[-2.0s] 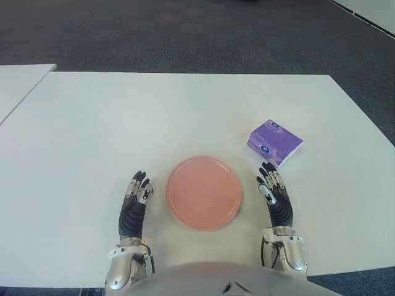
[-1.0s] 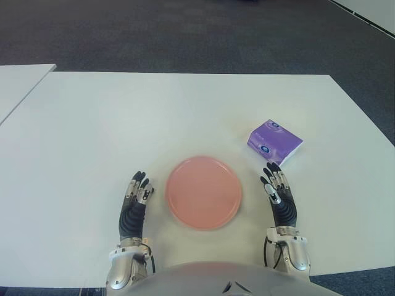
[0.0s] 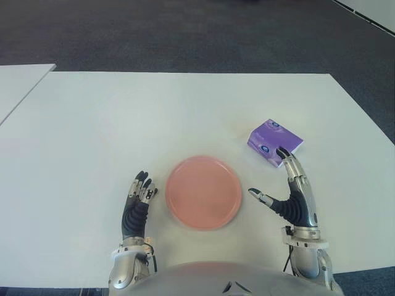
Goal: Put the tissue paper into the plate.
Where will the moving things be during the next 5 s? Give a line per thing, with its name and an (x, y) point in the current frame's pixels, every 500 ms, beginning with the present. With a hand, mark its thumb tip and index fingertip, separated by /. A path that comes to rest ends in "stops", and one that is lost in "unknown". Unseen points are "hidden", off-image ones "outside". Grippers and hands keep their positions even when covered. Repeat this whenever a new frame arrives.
hand on the right: (249, 190)/(277, 150) (250, 182)/(276, 140) (255, 175)/(278, 132) (262, 167)/(284, 127) (263, 162)/(282, 124) (261, 161)/(278, 124) (259, 160)/(276, 124) (258, 159)/(272, 124) (257, 158)/(273, 125) stops

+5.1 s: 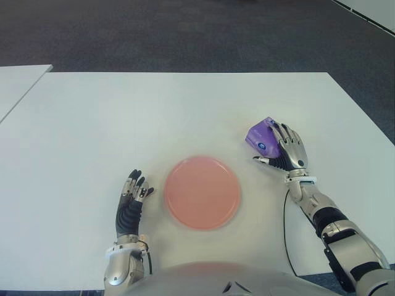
purple tissue pack: (272, 140) (271, 138) (270, 136) (269, 134) (269, 132) (269, 132) (268, 131) (266, 131) (262, 131) stops
hand on the left: (144, 178)/(135, 170) (144, 177)/(135, 170) (144, 177)/(136, 169) (145, 176)/(136, 169) (147, 173)/(137, 166) (145, 171)/(135, 164) (138, 167)/(128, 161) (131, 161)/(120, 156) (125, 158)/(114, 154) (121, 161)/(109, 152) (117, 165)/(104, 151)
hand on the right: (254, 158)/(270, 126) (254, 155)/(269, 125) (254, 152)/(268, 124) (254, 150)/(267, 123) (254, 148)/(266, 121) (255, 146)/(266, 120) (254, 145)/(266, 119) (251, 144)/(266, 119) (249, 144)/(263, 120) stops

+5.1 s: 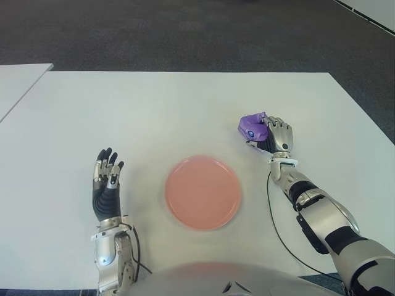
purple tissue pack: (260, 131) (260, 131) (254, 128) (256, 121) (257, 116) (251, 116) (241, 124) (227, 136) (214, 149) (208, 160) (205, 170)
hand on the left: (117, 165)/(103, 150) (112, 166)/(98, 150) (112, 166)/(98, 150) (115, 167)/(100, 151) (116, 167)/(102, 151) (117, 167)/(102, 150) (118, 168)/(104, 150) (120, 167)/(106, 150) (122, 167)/(108, 150) stops
hand on the right: (247, 142)/(263, 121) (247, 142)/(262, 121) (241, 138)/(256, 118) (242, 130)/(256, 110) (244, 125)/(256, 104) (239, 126)/(250, 103) (230, 137)/(239, 112) (219, 152)/(224, 125) (208, 168)/(209, 138) (203, 182)/(202, 150) (201, 194)/(198, 160)

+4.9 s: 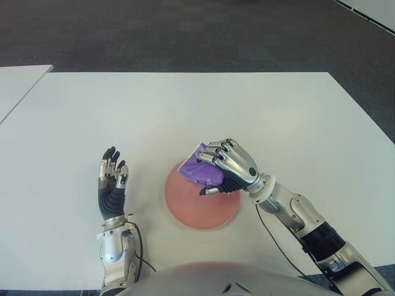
purple tissue pack: (205, 169) (205, 172) (206, 176) (205, 179) (206, 182) stops
hand on the left: (125, 166)/(109, 149) (126, 165)/(109, 149) (127, 164)/(110, 148) (128, 165)/(111, 151) (130, 168)/(115, 156) (134, 168)/(119, 157) (134, 168)/(119, 157) (137, 170)/(122, 158) (140, 174)/(127, 160) (144, 177)/(131, 163) (144, 179)/(133, 166)
hand on the right: (201, 193)/(198, 160) (201, 196)/(198, 162) (201, 199)/(198, 164) (202, 202)/(192, 162) (205, 208)/(190, 156) (207, 204)/(192, 152) (209, 189)/(202, 138) (222, 181)/(218, 136) (243, 177)/(238, 143) (263, 172)/(258, 151) (268, 175)/(264, 158)

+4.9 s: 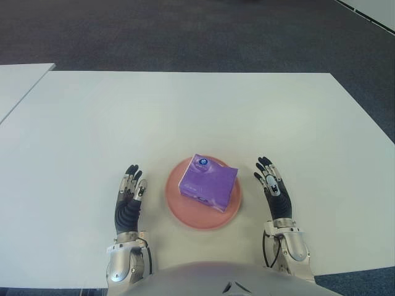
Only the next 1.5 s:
hand on the left: (144, 179)/(132, 165) (146, 175)/(136, 168) (147, 177)/(138, 170) (152, 178)/(143, 171)
hand on the right: (269, 175)/(264, 157) (263, 176)/(262, 160) (262, 171)/(263, 156) (257, 171)/(262, 155)

